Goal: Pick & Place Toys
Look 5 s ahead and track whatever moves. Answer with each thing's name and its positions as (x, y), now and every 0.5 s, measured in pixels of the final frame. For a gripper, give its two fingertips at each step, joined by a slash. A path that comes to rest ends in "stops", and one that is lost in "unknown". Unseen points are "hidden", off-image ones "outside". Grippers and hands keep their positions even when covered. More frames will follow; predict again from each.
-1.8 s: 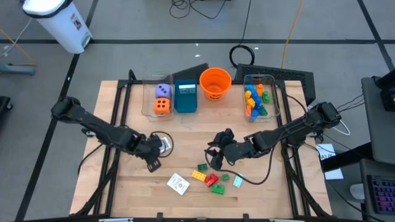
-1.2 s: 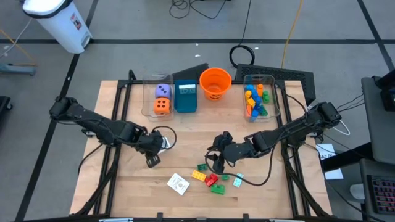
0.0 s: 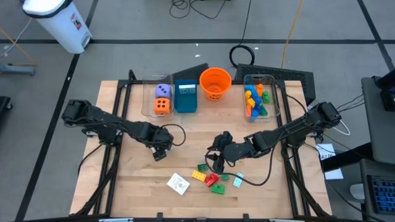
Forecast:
blue and white playing card box: (162, 146) (161, 146) (160, 146) (160, 146) (160, 146) (160, 146) (165, 141) (170, 135) (175, 129) (181, 129) (188, 128)
robot's left gripper: (153, 137)/(160, 150) (157, 139)/(163, 152) (156, 138)/(163, 151) (156, 141)/(163, 153) (157, 141)/(162, 152) (157, 142)/(162, 152) (162, 140)/(167, 150) (170, 134)/(174, 144) (174, 125)/(178, 138) (179, 125)/(182, 139) (188, 123)/(190, 138)
robot's right gripper: (205, 155)/(208, 149) (205, 155)/(208, 149) (205, 155)/(208, 149) (205, 155)/(208, 149) (205, 155)/(208, 149) (205, 155)/(208, 149) (203, 155)/(206, 149) (198, 144)/(200, 139) (195, 136)/(198, 133) (193, 129)/(197, 126) (193, 128)/(197, 126)

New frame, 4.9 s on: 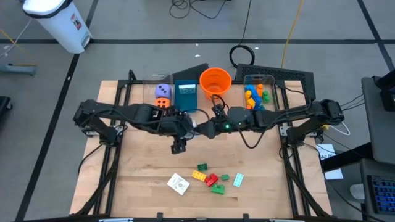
blue and white playing card box: (188, 128) (190, 128) (190, 128) (189, 127) (189, 110) (189, 93) (189, 82) (190, 81) (190, 81) stops
robot's left gripper: (187, 123)/(189, 138) (189, 122)/(191, 137) (188, 121)/(191, 137) (186, 120)/(189, 137) (179, 99)/(184, 118) (182, 91)/(183, 106) (193, 84)/(192, 98) (194, 79)/(192, 93) (192, 81)/(192, 89) (191, 84)/(191, 87) (190, 82)/(190, 86)
robot's right gripper: (193, 128)/(196, 126) (193, 128)/(196, 127) (194, 127)/(196, 127) (194, 125)/(195, 125) (193, 108)/(193, 109) (197, 84)/(196, 86) (197, 83)/(196, 86) (197, 82)/(196, 85) (197, 82)/(197, 85) (198, 80)/(197, 83) (200, 77)/(198, 80)

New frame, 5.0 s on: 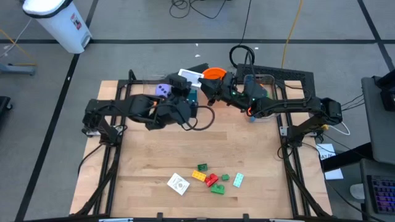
blue and white playing card box: (191, 78) (186, 75) (186, 71) (185, 76) (186, 83) (186, 86) (186, 90) (186, 91) stops
robot's left gripper: (190, 82)/(190, 86) (184, 76)/(185, 80) (180, 70)/(181, 74) (177, 70)/(178, 74) (187, 82)/(187, 85) (185, 84)/(186, 87) (185, 90)/(186, 93) (186, 90)/(186, 92) (187, 91)/(188, 94) stops
robot's right gripper: (200, 77)/(198, 80) (202, 70)/(199, 75) (204, 66)/(201, 69) (200, 90)/(198, 86) (213, 113)/(217, 106) (219, 113)/(223, 105) (227, 116)/(232, 109) (229, 117)/(234, 111) stops

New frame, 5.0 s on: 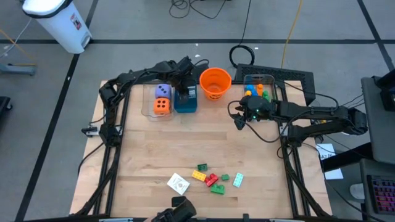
robot's left gripper: (188, 92)/(188, 95) (188, 92)/(188, 95) (187, 94)/(187, 97) (187, 95)/(187, 98) (186, 94)/(187, 98) (186, 92)/(187, 98) (190, 79)/(192, 86) (170, 57)/(173, 63) (179, 78)/(182, 84) (183, 91)/(183, 100) (184, 109)/(180, 120)
robot's right gripper: (230, 115)/(235, 109) (230, 115)/(235, 109) (230, 115)/(235, 109) (230, 115)/(235, 109) (230, 115)/(235, 109) (230, 115)/(235, 109) (230, 115)/(235, 109) (224, 109)/(229, 103) (222, 105)/(226, 98) stops

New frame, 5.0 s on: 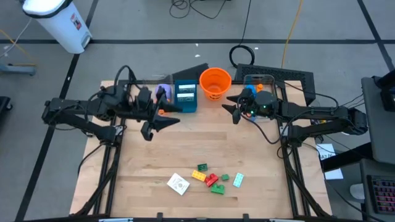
robot's left gripper: (184, 109)/(180, 120) (165, 107)/(160, 118) (152, 102)/(146, 113) (155, 95)/(152, 105) (155, 91)/(153, 102) (163, 96)/(161, 106) (167, 104)/(165, 114) (168, 115)/(165, 125) (172, 129)/(169, 139) (174, 134)/(171, 144) (174, 133)/(171, 143)
robot's right gripper: (222, 105)/(226, 98) (222, 105)/(226, 98) (222, 105)/(226, 98) (222, 105)/(226, 98) (222, 105)/(226, 98) (221, 103)/(225, 96) (219, 103)/(222, 95) (219, 157)/(218, 144) (239, 189)/(233, 179) (244, 189)/(236, 181) (243, 183)/(235, 176)

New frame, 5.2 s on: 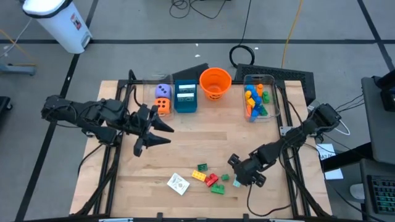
light blue toy brick: (238, 180) (237, 181) (237, 181) (234, 172) (234, 143) (236, 111) hidden hidden hidden hidden hidden
robot's right gripper: (243, 181)/(235, 174) (240, 182)/(233, 176) (239, 182)/(234, 177) (235, 176)/(231, 171) (234, 153)/(232, 146) (237, 115)/(240, 110) (253, 102)/(257, 98) (253, 103)/(258, 100) (252, 108)/(257, 107) (252, 105)/(257, 104) (251, 104)/(256, 103)

